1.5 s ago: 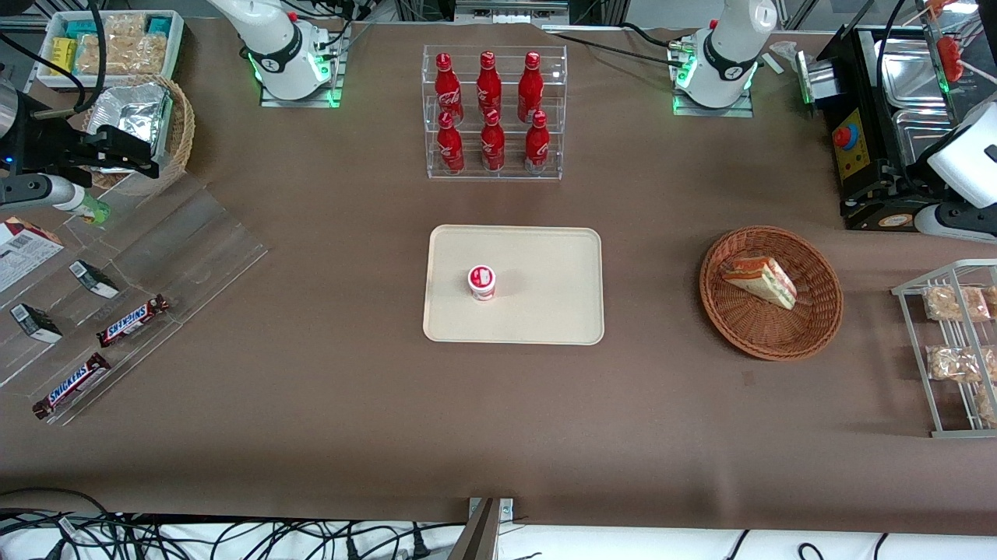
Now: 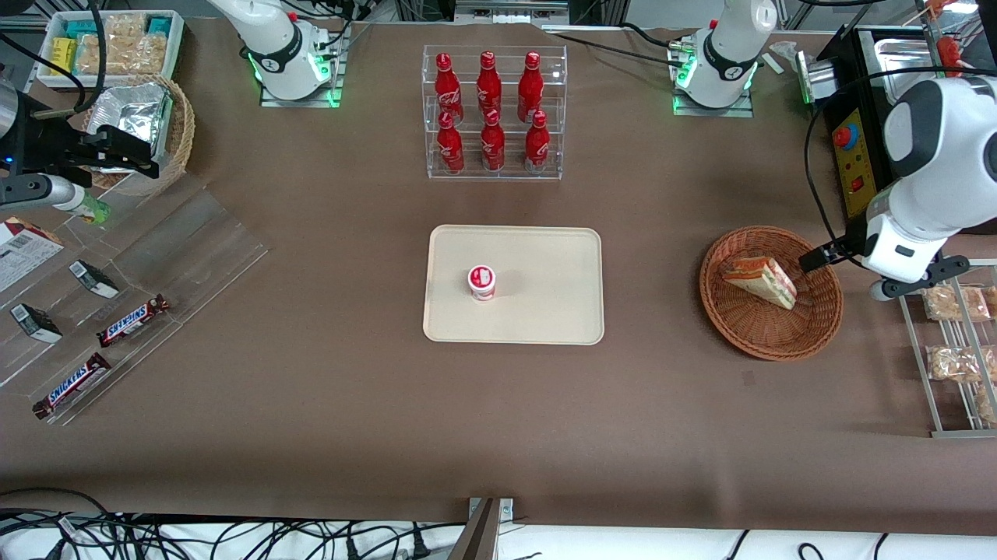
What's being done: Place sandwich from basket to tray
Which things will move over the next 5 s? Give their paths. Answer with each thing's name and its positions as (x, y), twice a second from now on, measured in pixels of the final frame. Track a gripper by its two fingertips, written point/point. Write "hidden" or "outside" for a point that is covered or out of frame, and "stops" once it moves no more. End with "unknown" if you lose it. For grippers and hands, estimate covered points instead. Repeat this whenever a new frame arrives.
wrapped triangular sandwich: (760, 280) (760, 280) (760, 280) (760, 280) (760, 280) (779, 279) (769, 266) (703, 262) (634, 260) (590, 266) (566, 275)
gripper: (804, 268)/(849, 249) (777, 274)/(807, 247) (767, 282)/(789, 252) (752, 291)/(771, 261) (753, 285)/(763, 271) (773, 275)/(779, 269) (765, 261)/(774, 255) (695, 241)/(707, 241) (626, 232)/(637, 235) (578, 251)/(588, 254) (560, 264)/(568, 266)

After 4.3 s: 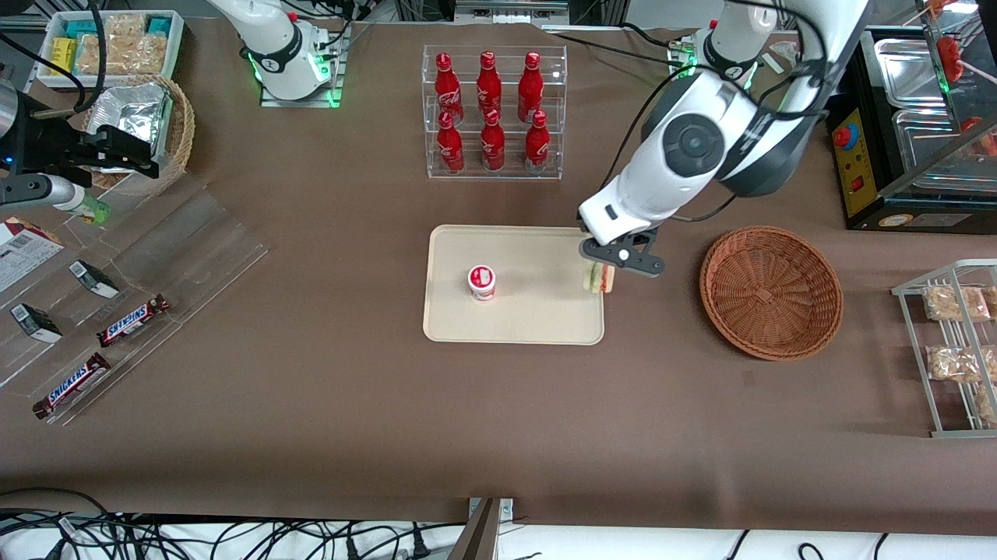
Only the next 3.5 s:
wrapped triangular sandwich: (600, 261) (576, 271) (562, 277) stops
gripper: (594, 240)/(604, 243) (564, 260)/(574, 262) (557, 266)/(566, 268) (554, 266)/(567, 268) (545, 268)/(585, 271) (575, 284)/(624, 280) (647, 264)/(703, 248) (692, 237)/(750, 221)

